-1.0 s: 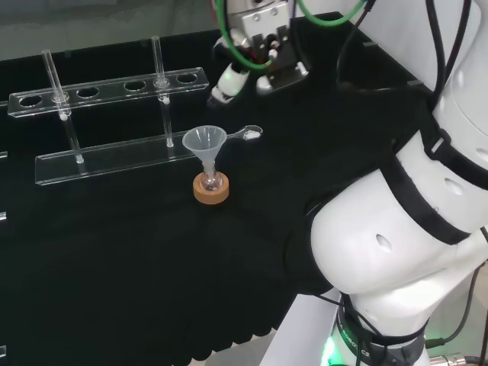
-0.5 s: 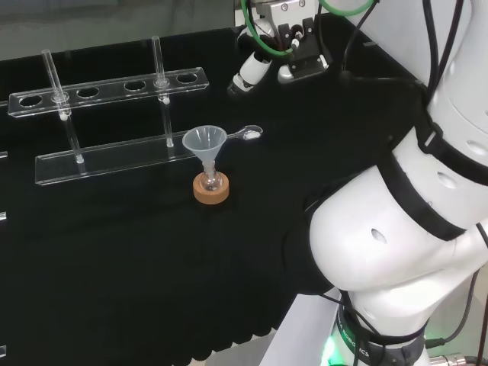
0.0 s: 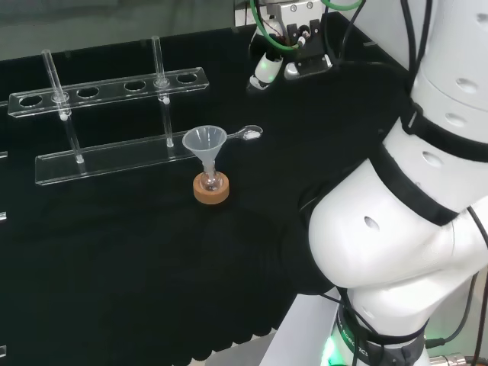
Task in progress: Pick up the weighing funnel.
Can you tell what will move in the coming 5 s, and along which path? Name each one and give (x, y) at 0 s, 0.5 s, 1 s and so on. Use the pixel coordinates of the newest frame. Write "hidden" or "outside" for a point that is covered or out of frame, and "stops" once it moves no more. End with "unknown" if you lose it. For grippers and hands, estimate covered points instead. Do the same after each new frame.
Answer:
robot's hand: (255, 69) (262, 75) (263, 93) (258, 108) (252, 118) (251, 123) (250, 125) (252, 126) (254, 127) (255, 129) (258, 129)

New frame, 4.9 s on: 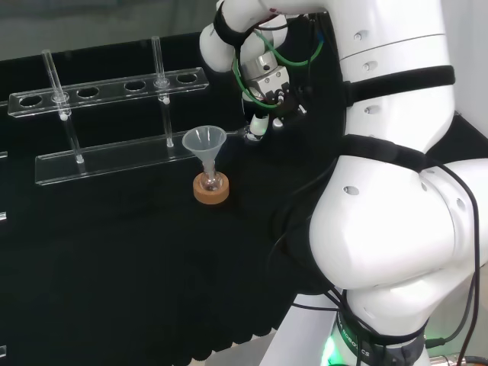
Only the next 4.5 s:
clear glass weighing funnel: (245, 132) (246, 127) (249, 122) (251, 118) (252, 112) (255, 103) (259, 94) (263, 86) (266, 78) (269, 72)
robot's hand: (257, 130) (259, 124) (263, 120) (265, 115) (266, 112) (269, 103) (276, 94) (281, 85) (282, 77) (288, 73)

